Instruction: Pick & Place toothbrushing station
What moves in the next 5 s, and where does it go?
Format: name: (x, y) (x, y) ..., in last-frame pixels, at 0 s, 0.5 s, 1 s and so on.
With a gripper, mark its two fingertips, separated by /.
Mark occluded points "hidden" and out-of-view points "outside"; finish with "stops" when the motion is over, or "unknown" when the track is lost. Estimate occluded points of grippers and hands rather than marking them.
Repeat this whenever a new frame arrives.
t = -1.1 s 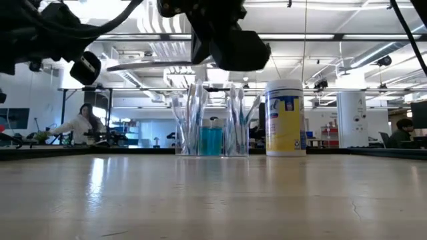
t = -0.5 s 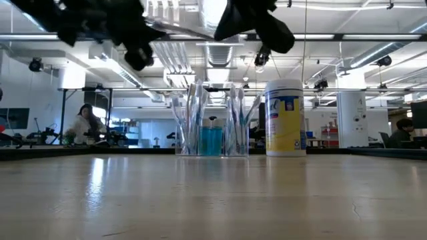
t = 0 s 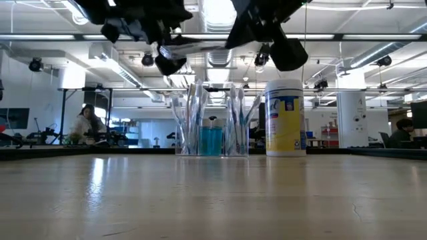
white and purple toothbrush: (194, 48) (196, 45) (199, 44) (180, 27) (150, 21) (144, 27) (152, 32) (158, 37) (163, 39) (174, 34) (204, 51)
robot's left gripper: (196, 38)/(189, 15) (209, 50)/(201, 24) (211, 38)/(210, 36) (205, 23)/(204, 21) (158, 7)/(157, 6) (150, 24)/(149, 23) (160, 23)/(159, 22) (169, 36)/(168, 35) (175, 37)/(175, 36) (175, 42)/(174, 40) (154, 28)/(145, 16)
robot's right gripper: (227, 46)/(227, 46) (227, 43)/(227, 43) (226, 40)/(226, 40) (236, 2)/(236, 2) outside (211, 5)/(209, 20) (184, 5)/(186, 24) (170, 0)/(173, 19) (162, 8)/(165, 20) (168, 14)/(168, 14) (211, 36)/(211, 36)

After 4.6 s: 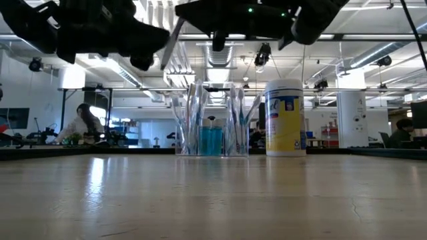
white and purple toothbrush: (176, 33) (211, 56) (239, 78) (236, 100) (233, 118) stops
robot's left gripper: (173, 37)/(170, 33) (147, 28)/(138, 17) (114, 29)/(113, 28) (110, 31)/(109, 30) (110, 31)/(109, 30) (110, 31)/(110, 30) (115, 45)/(114, 45) (107, 32)/(107, 32) (108, 40)/(108, 40) (111, 64)/(111, 64) (111, 64)/(110, 63)
robot's right gripper: (175, 11)/(175, 11) (218, 40)/(218, 41) (232, 74)/(232, 74) (226, 103)/(226, 103) (228, 115)/(230, 116) (229, 87)/(236, 91) (257, 42)/(257, 45) (298, 40)/(298, 40) (314, 54)/(314, 54) (314, 67)/(314, 67) (314, 63)/(314, 63)

